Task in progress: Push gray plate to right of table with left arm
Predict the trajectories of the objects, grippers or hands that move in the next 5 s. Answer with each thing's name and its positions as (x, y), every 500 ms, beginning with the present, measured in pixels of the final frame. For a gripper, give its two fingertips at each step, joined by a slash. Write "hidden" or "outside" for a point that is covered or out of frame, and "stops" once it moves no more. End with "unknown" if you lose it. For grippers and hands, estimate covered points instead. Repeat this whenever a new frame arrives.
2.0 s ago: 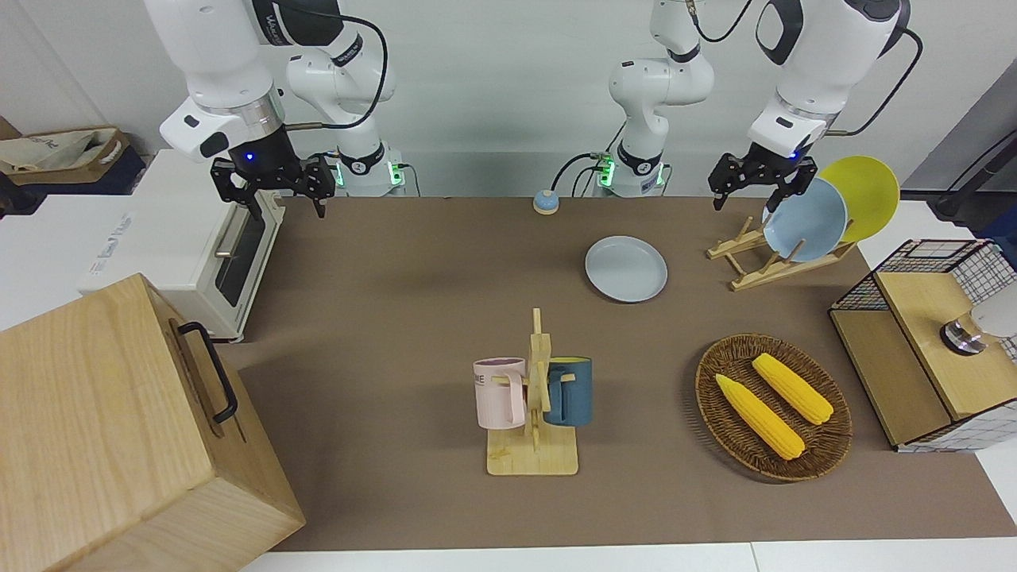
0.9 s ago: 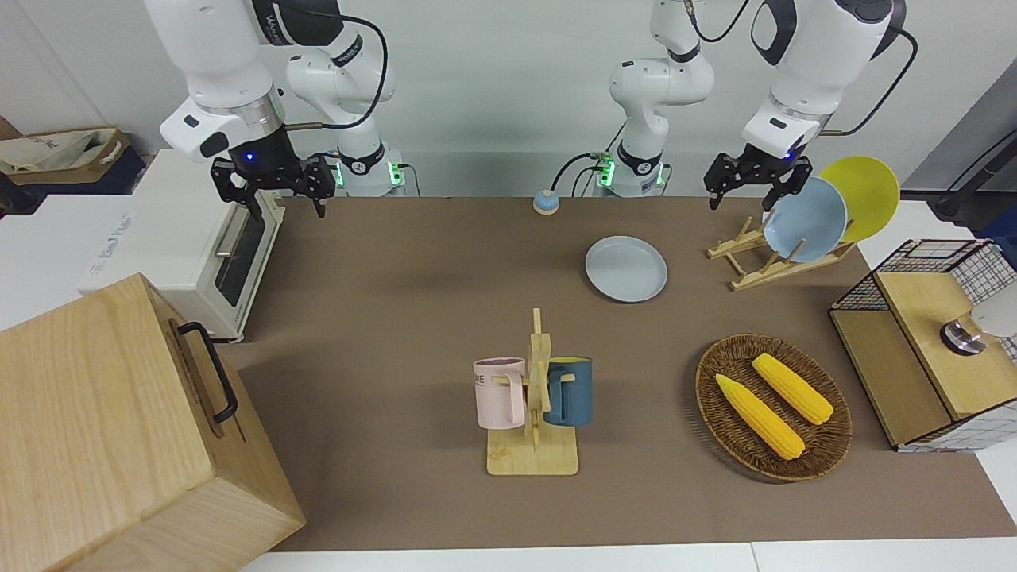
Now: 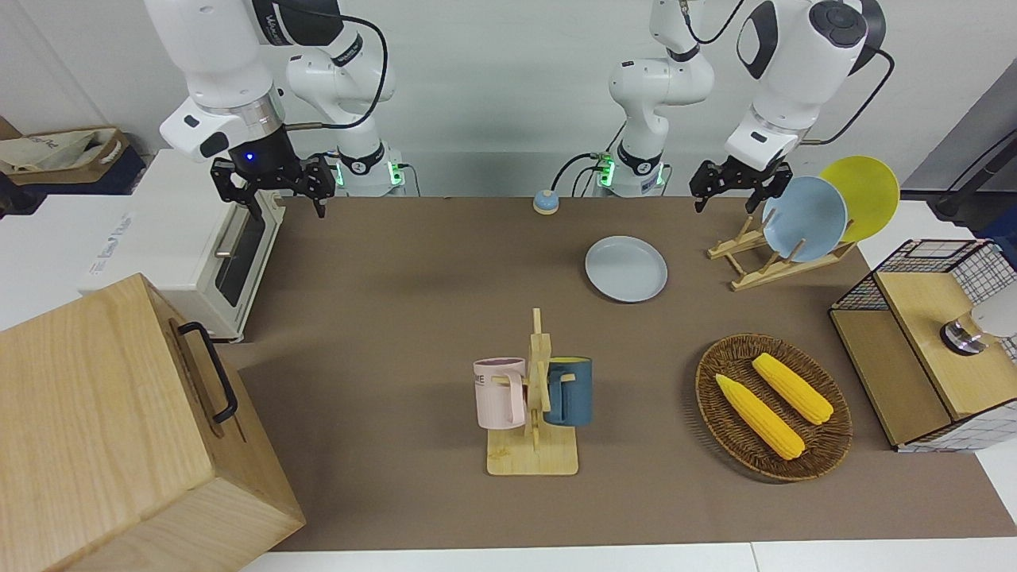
gray plate: (626, 268) (626, 268) (626, 268) (626, 268) (626, 268) (626, 268) (626, 268) (626, 268) (623, 269) (595, 271) (552, 272)
right gripper: (698, 211)/(748, 213) (683, 223)/(731, 225) (673, 234)/(719, 235) (664, 245)/(709, 245) (656, 252)/(700, 253) (650, 258)/(691, 259) (644, 263)/(683, 265) (645, 268)/(674, 269) (652, 271)/(664, 271) (629, 272)/(634, 272) (587, 272)/(591, 272)

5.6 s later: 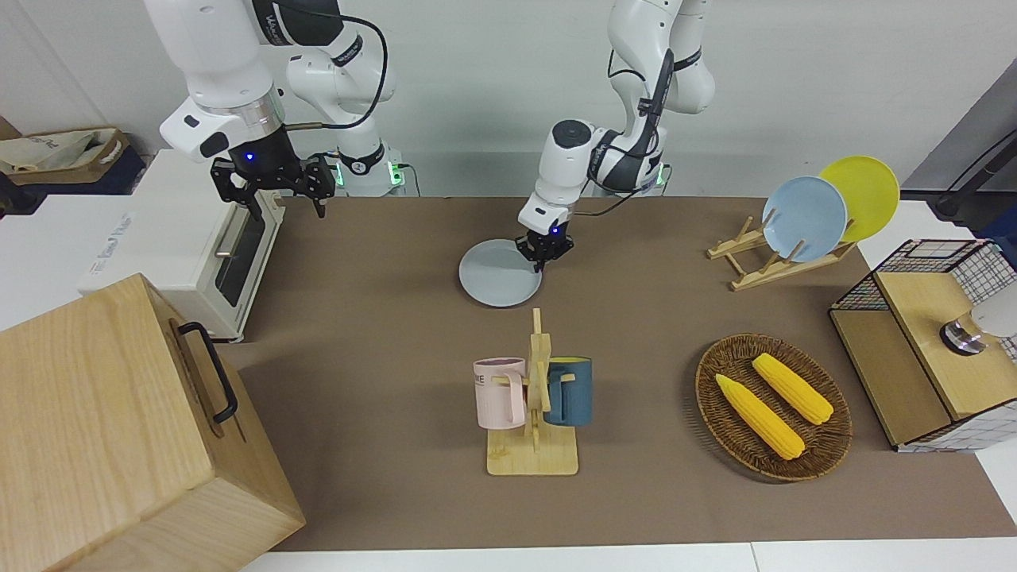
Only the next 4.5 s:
gray plate: (501, 273) (467, 272) (437, 271) (413, 270) (396, 268) stops
right gripper: (536, 272)/(540, 272) (503, 270)/(507, 270) (474, 268)/(478, 268) (450, 267)/(454, 267) (430, 267)/(439, 267) (423, 267)/(450, 267) (429, 265)/(471, 263) (448, 264)/(492, 261) (510, 258)/(555, 255) (585, 248)/(632, 246)

